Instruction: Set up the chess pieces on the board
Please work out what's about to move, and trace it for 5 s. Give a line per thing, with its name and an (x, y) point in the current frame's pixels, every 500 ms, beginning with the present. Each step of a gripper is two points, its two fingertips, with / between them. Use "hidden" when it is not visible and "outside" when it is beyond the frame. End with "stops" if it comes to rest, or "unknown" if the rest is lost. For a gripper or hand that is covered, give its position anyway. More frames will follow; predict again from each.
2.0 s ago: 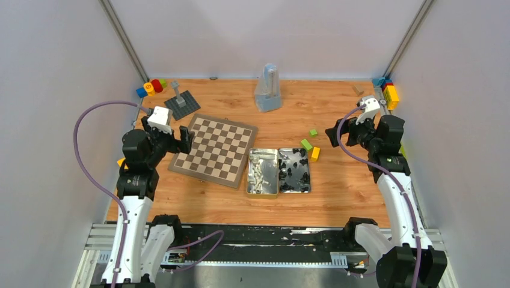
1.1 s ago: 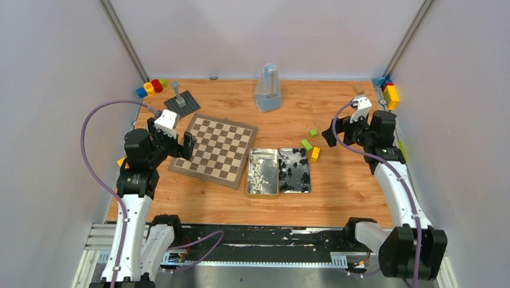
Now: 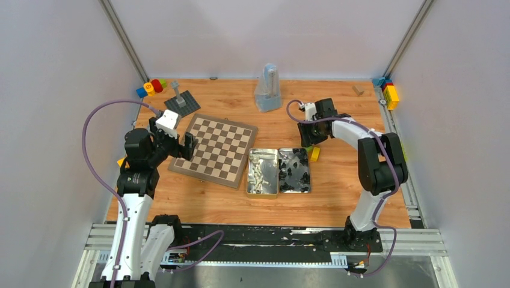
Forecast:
green rectangular block: (308, 146) (317, 133) hidden hidden (326, 126) (326, 126) hidden hidden hidden hidden hidden
yellow rectangular block: (315, 154) (315, 154) (315, 154) (319, 154) (340, 156) (351, 154) (351, 154) (351, 154) hidden hidden hidden
gold tin of white chess pieces: (262, 173) (262, 173) (262, 173) (262, 173) (262, 173) (262, 173) (262, 173) (262, 173) (262, 173) (264, 163) (267, 153)
robot's right gripper: (303, 145)/(311, 142) (313, 132)/(317, 130) (315, 138)/(329, 134) (312, 153)/(324, 149) (345, 157)/(352, 156) (320, 158)/(334, 153) (307, 167)/(316, 163) (303, 167)/(313, 162) (277, 148)/(287, 139) (272, 151)/(280, 143) (274, 147)/(277, 144)

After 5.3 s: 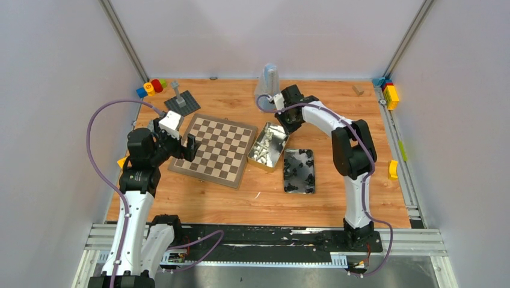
gold tin of white chess pieces: (269, 146) (289, 131) (296, 128) (296, 128) (296, 128) (296, 128) hidden (296, 128) stops
wooden chessboard: (214, 150) (214, 150) (214, 150) (214, 150) (214, 150) (224, 155) (232, 157) (236, 158) (237, 161) (241, 168) (246, 175)
robot's left gripper: (179, 131)/(200, 141) (179, 131)/(200, 141) (174, 127)/(194, 134) (179, 132)/(198, 135) (183, 136)/(201, 138) (192, 148)/(207, 149) (197, 156)/(214, 158) (198, 143)/(215, 145) (204, 147)/(219, 148) (208, 158)/(221, 159) (212, 164)/(224, 165)
robot's right gripper: (288, 133)/(290, 132) (316, 123)/(318, 123) (312, 121)/(325, 118) (308, 131)/(321, 127) (303, 147)/(316, 143) (305, 150)/(317, 145) (279, 159)/(289, 150) (268, 158)/(278, 150) (264, 161)/(274, 154) (269, 179)/(277, 173) (274, 182)/(283, 174)

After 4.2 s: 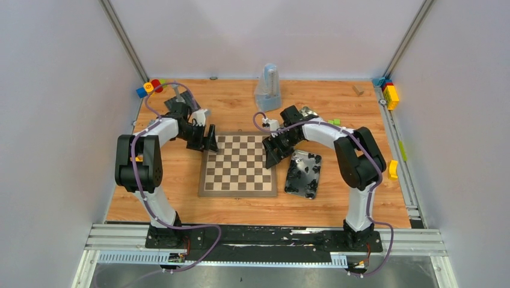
wooden chessboard: (238, 164) (243, 171) (247, 177) stops
robot's left gripper: (206, 151)/(219, 152) (209, 162)/(222, 163) (213, 164)/(226, 166) (213, 161)/(227, 164) (198, 134)/(216, 143) (194, 130)/(212, 141) (194, 130)/(212, 141) (194, 130)/(212, 141) (190, 131)/(208, 142) (185, 137)/(204, 148) (183, 138)/(203, 149)
robot's right gripper: (266, 168)/(275, 162) (271, 182)/(280, 175) (276, 181)/(285, 174) (281, 168)/(291, 157) (304, 165)/(314, 158) (309, 166)/(314, 163) (310, 169)/(313, 166) (311, 171)/(312, 170) (300, 164)/(301, 163) (282, 186)/(283, 185) (279, 192)/(280, 191)

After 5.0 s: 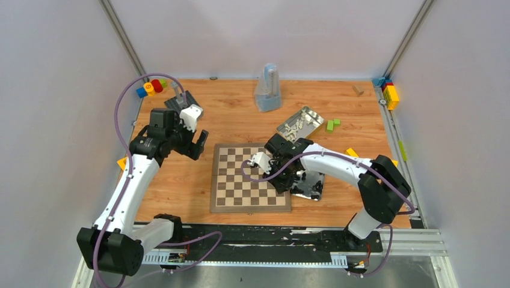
robot's right gripper: (279, 192)/(280, 191) (280, 193)/(280, 191) (278, 196)/(281, 187) (292, 172)/(297, 165) (303, 178)/(307, 173) (302, 179)/(305, 176) (303, 178)/(304, 177) (291, 175)/(291, 174) (273, 188)/(274, 187) (270, 191)/(271, 190) (270, 195)/(273, 184)

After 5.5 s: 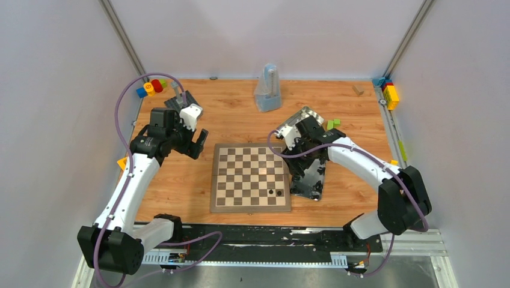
robot's right gripper: (291, 173)/(297, 165) (301, 173)/(306, 169) (303, 173)/(304, 172) (293, 166)/(294, 165) (267, 185)/(267, 183) (264, 191)/(264, 190) (263, 192)/(263, 191) (262, 196)/(265, 186) (268, 192)/(270, 184) (269, 191)/(270, 187) (270, 192)/(270, 190)

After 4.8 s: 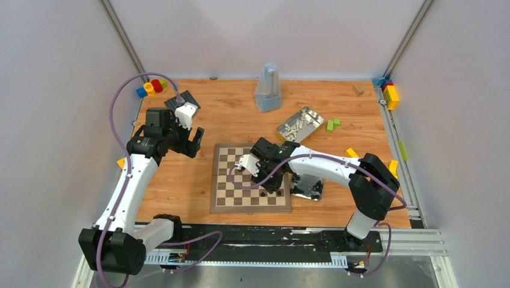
robot's right gripper: (269, 191)/(270, 189) (269, 192)/(270, 190) (269, 195)/(271, 187) (278, 174)/(284, 162) (307, 162)/(314, 157) (316, 169)/(321, 166) (318, 170)/(322, 167) (318, 168)/(321, 165) (318, 170)/(320, 168) (315, 169)/(315, 168) (274, 165)/(274, 164)

